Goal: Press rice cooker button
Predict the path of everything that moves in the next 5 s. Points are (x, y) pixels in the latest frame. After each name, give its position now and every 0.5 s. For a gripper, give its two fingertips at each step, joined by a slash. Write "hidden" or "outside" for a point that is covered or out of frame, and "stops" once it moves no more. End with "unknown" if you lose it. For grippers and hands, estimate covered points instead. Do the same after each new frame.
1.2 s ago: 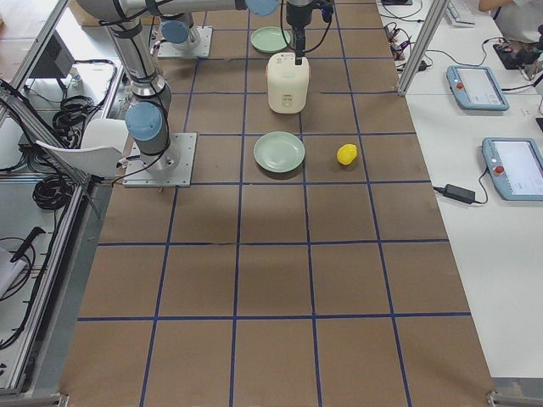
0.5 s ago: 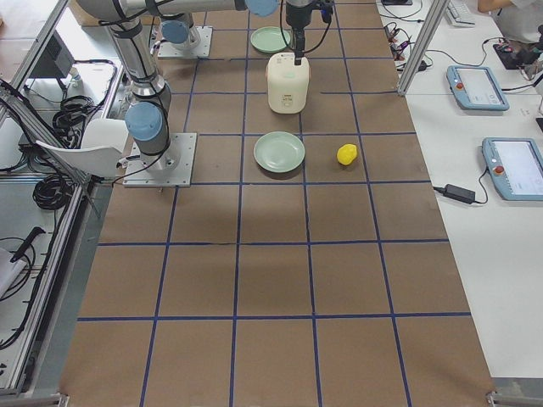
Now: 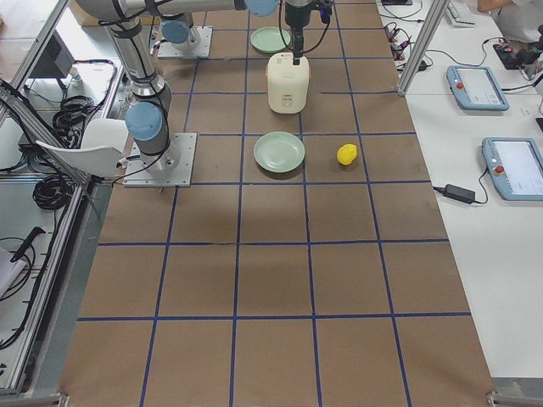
cream rice cooker lid: (288, 68) (288, 68) (288, 68) (288, 68) (288, 68) (288, 68) (288, 68) (288, 67) (288, 66) (288, 65) (288, 49)
black robot gripper: (296, 65)/(296, 64) (292, 61)/(292, 60) (288, 57)/(288, 55) (286, 57)/(286, 55) (289, 66)/(289, 65) (290, 73)/(290, 71) (290, 74)/(290, 72) (290, 73)/(290, 72) (291, 71)/(291, 70) (292, 69)/(292, 67) (298, 57)/(298, 55)

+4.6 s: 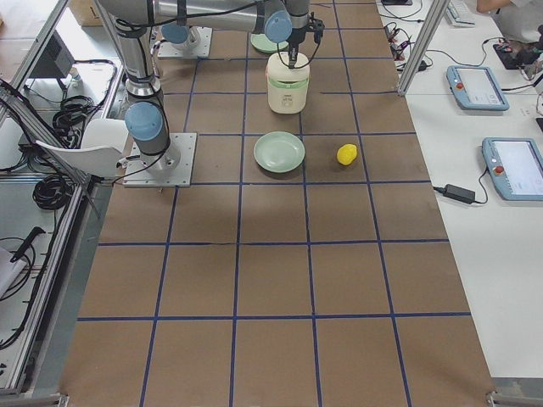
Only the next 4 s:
cream rice cooker lid: (288, 65) (288, 45) (288, 41) stops
black robot gripper: (292, 69)/(292, 67) (299, 54)/(299, 52) (301, 57)/(301, 55) (304, 61)/(304, 60) (305, 67)/(305, 66) stops

